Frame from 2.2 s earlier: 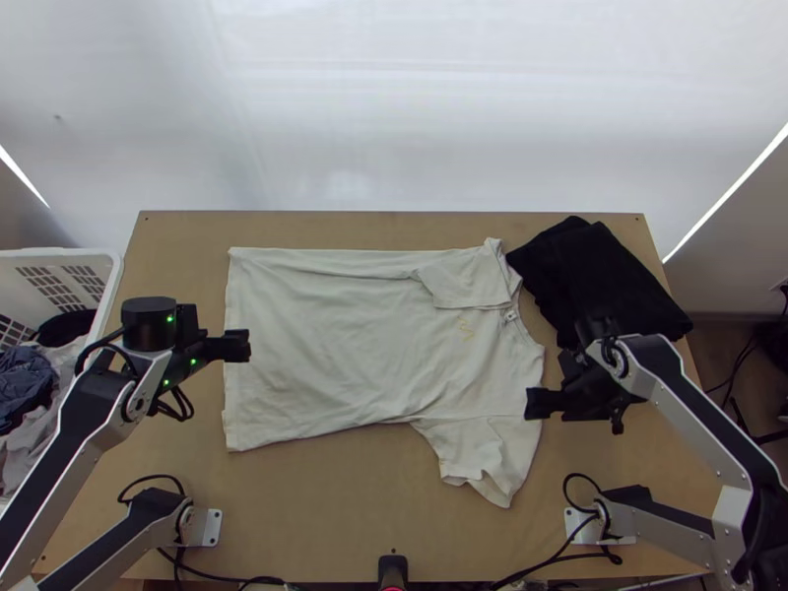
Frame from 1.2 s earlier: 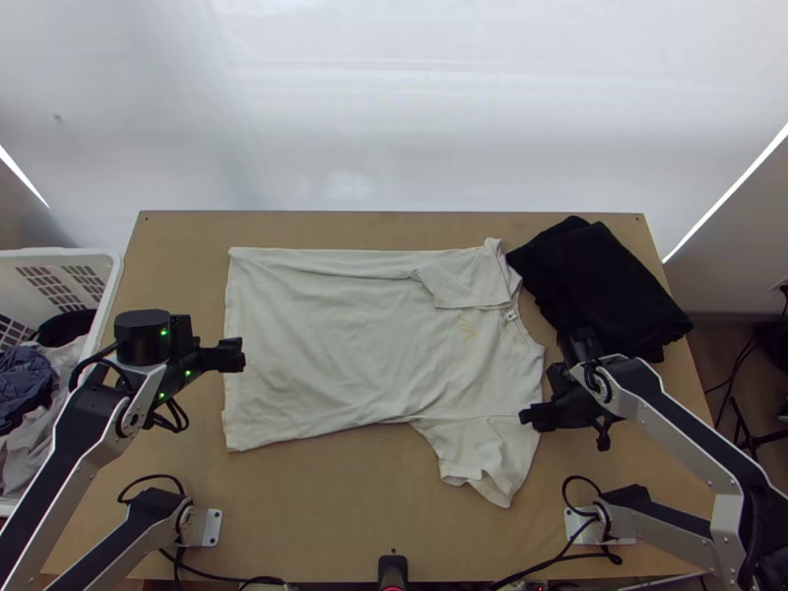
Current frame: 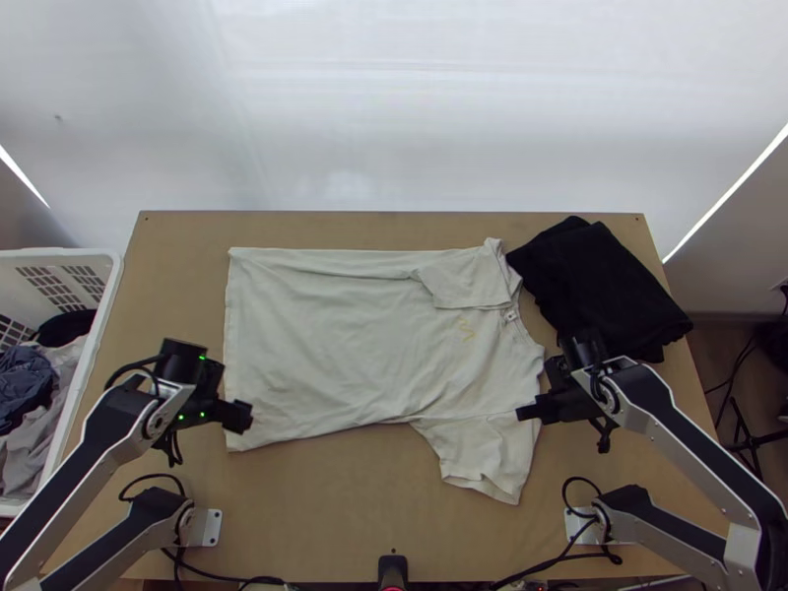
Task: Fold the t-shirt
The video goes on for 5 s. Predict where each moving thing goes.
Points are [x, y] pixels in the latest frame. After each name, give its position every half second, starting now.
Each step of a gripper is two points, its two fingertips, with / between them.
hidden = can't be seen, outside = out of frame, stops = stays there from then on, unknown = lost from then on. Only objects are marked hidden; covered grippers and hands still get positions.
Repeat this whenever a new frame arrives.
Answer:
cream t-shirt: [384, 351] [384, 350] [384, 350] [384, 350] [384, 350] [384, 350] [384, 350] [384, 350] [388, 332] [396, 288] [400, 326]
robot's left gripper: [206, 397]/[246, 411] [212, 420]/[239, 452] [211, 439]/[229, 468] [219, 436]/[238, 468] [227, 435]/[238, 453] [216, 436]/[232, 466] [220, 440]/[235, 465] [234, 451]/[234, 451] [235, 381]/[235, 381] [185, 303]/[185, 303] [77, 284]/[77, 284]
robot's right gripper: [534, 413]/[534, 413] [535, 406]/[535, 406] [535, 403]/[535, 403] [534, 402]/[534, 402] [535, 402]/[535, 402] [535, 403]/[535, 403] [536, 403]/[536, 403] [538, 404]/[538, 404] [553, 374]/[553, 374] [607, 268]/[608, 268] [761, 255]/[761, 255]

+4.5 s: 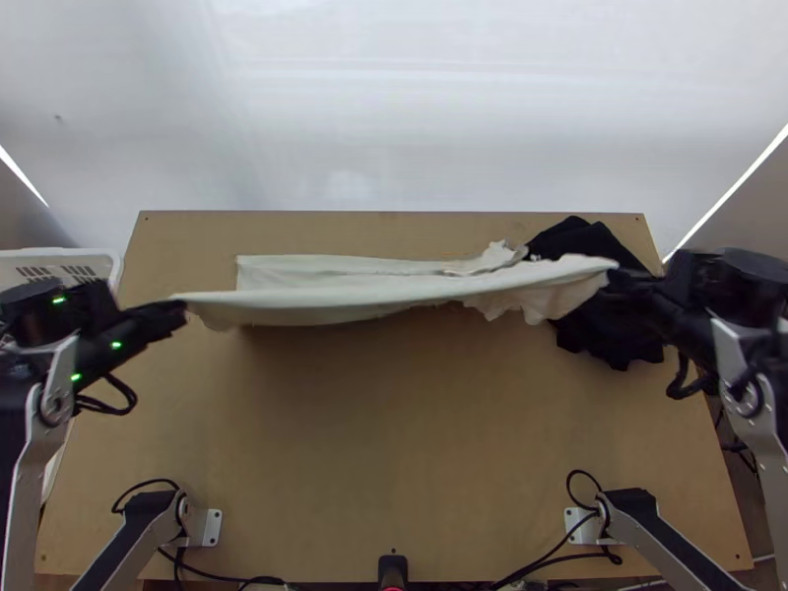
cream t-shirt: [396, 288] [400, 326] [403, 364] [410, 364] [416, 355] [403, 408] [393, 417] [383, 397] [376, 364] [376, 368] [376, 379]
robot's left gripper: [185, 303]/[185, 303] [77, 284]/[77, 284] [60, 311]/[60, 311] [39, 235]/[39, 235] outside [68, 315]/[68, 315] [187, 319]/[187, 319] [216, 290]/[216, 290] [215, 260]/[215, 260] [222, 289]/[222, 289] [228, 337]/[228, 337]
robot's right gripper: [607, 268]/[608, 268] [761, 255]/[761, 255] outside outside outside outside [580, 292]/[580, 292] [535, 258]/[535, 258] [527, 228]/[527, 228] [527, 257]/[528, 257] [531, 304]/[531, 304]

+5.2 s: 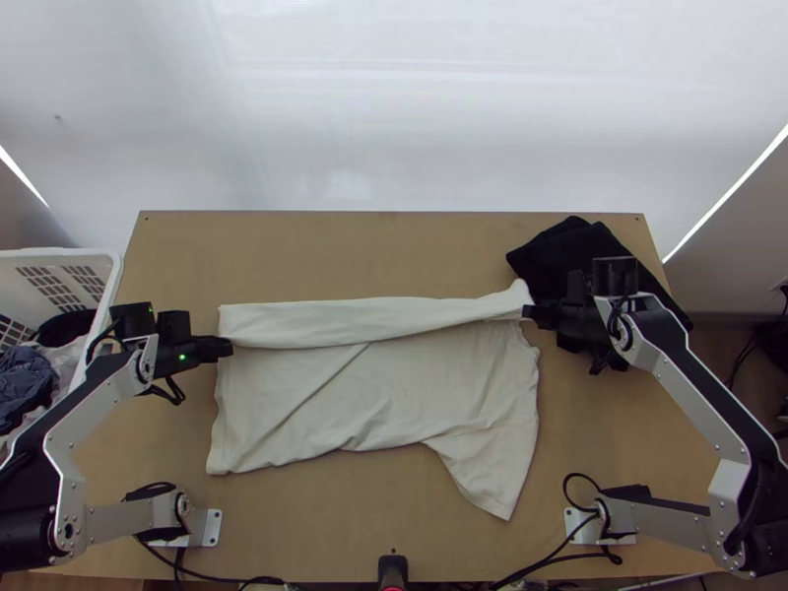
robot's left gripper: [230, 345]/[230, 345] [215, 355]/[243, 355] [207, 335]/[242, 337] [207, 330]/[242, 332] [206, 327]/[241, 329] [200, 331]/[236, 333] [217, 405]/[249, 421] [187, 463]/[218, 489] [192, 463]/[221, 490] [204, 465]/[223, 483] [235, 445]/[235, 445]
robot's right gripper: [527, 313]/[534, 314] [511, 335]/[549, 342] [506, 401]/[548, 412] [520, 445]/[545, 451] [516, 442]/[539, 447] [529, 435]/[533, 435] [530, 433]/[530, 433] [530, 432]/[530, 432] stops

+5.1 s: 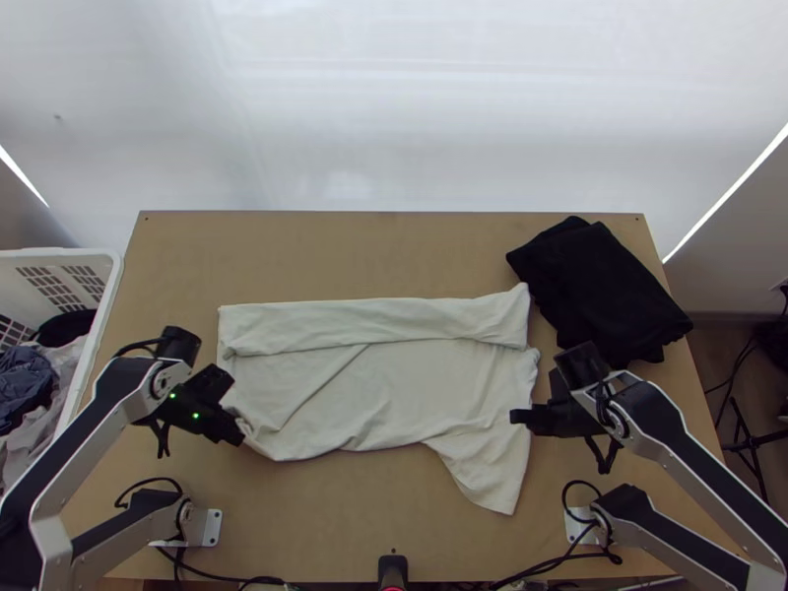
cream t-shirt: [378, 382] [379, 379] [379, 375] [380, 367] [379, 352] [376, 342] [376, 338] stops
robot's left gripper: [237, 437]/[237, 437] [235, 424]/[235, 424] [219, 426]/[219, 426] [212, 406]/[212, 406] [214, 362]/[214, 362] [218, 338]/[218, 338] [225, 329]/[225, 329] [220, 328]/[220, 328] [217, 320]/[246, 317] [195, 335]/[227, 329] [187, 336]/[219, 332]
robot's right gripper: [527, 425]/[527, 425] [524, 420]/[524, 420] [526, 408]/[526, 408] [533, 383]/[533, 383] [532, 351]/[532, 351] [522, 312]/[522, 313] [511, 290]/[511, 290] [513, 288]/[514, 289] [508, 263]/[521, 267] [404, 284]/[423, 283] [358, 316]/[376, 314]

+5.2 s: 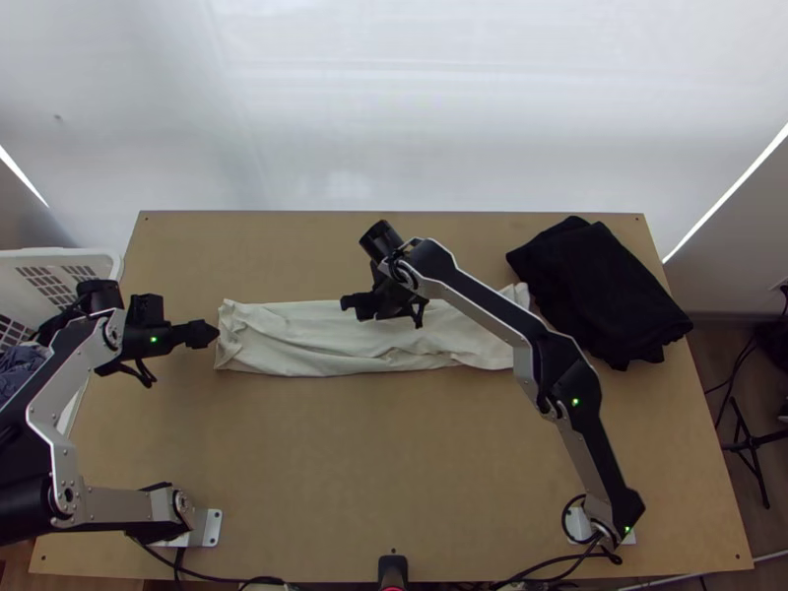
cream t-shirt: [376, 335] [376, 335] [374, 334] [363, 332] [353, 330] [329, 328] [282, 326] [312, 328] [341, 330] [354, 330] [355, 328]
robot's left gripper: [190, 339]/[221, 334] [205, 343]/[234, 338] [214, 342]/[239, 333] [225, 340]/[249, 332] [237, 339]/[238, 339] [161, 320]/[162, 319] [153, 296]/[154, 295] [290, 295]/[291, 295] [363, 321]/[364, 321] [388, 319]/[391, 320] [401, 285]/[435, 292]
robot's right gripper: [358, 319]/[377, 318] [361, 328]/[385, 326] [363, 328]/[386, 326] [364, 328]/[388, 326] [382, 288]/[406, 289] [467, 228]/[491, 236] [511, 225]/[535, 236] [538, 233]/[561, 246] [567, 242]/[589, 257] [580, 256]/[602, 272] [530, 283]/[565, 307]

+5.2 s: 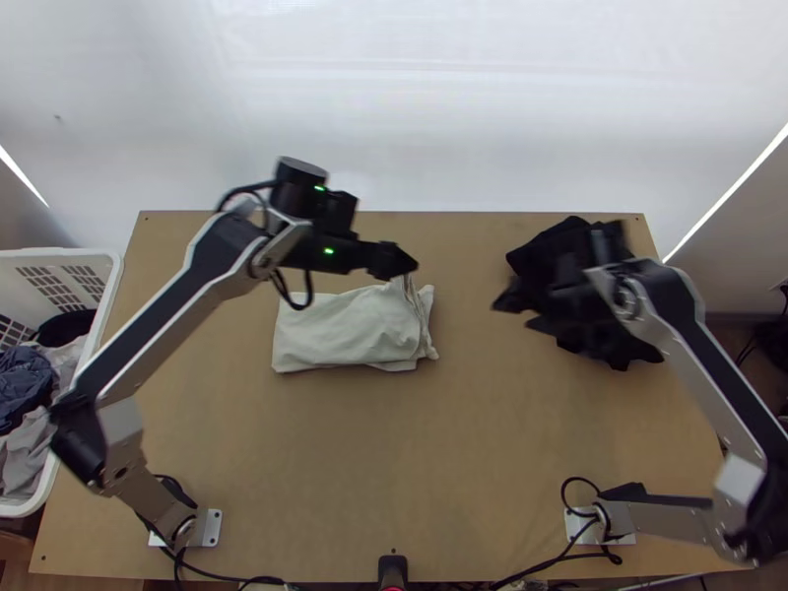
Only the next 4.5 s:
cream t-shirt: [356, 328] [356, 328] [356, 328] [357, 328] [364, 317] [377, 299] [467, 245] [576, 181] [589, 229] [605, 275]
robot's left gripper: [387, 264]/[421, 270] [315, 247]/[348, 248] [287, 242]/[321, 240] [281, 239]/[314, 236] [274, 236]/[308, 231] [264, 232]/[297, 226] [259, 229]/[291, 222] [264, 231]/[295, 224] [263, 230]/[294, 223] [260, 218]/[290, 211]
robot's right gripper: [491, 304]/[528, 325] [417, 327]/[455, 332] [401, 322]/[438, 321] [395, 321]/[430, 324] [379, 321]/[413, 325] [390, 307]/[394, 308] [475, 198]/[478, 201] [596, 150]/[597, 154] [619, 196]/[621, 200] [644, 269]/[653, 292]

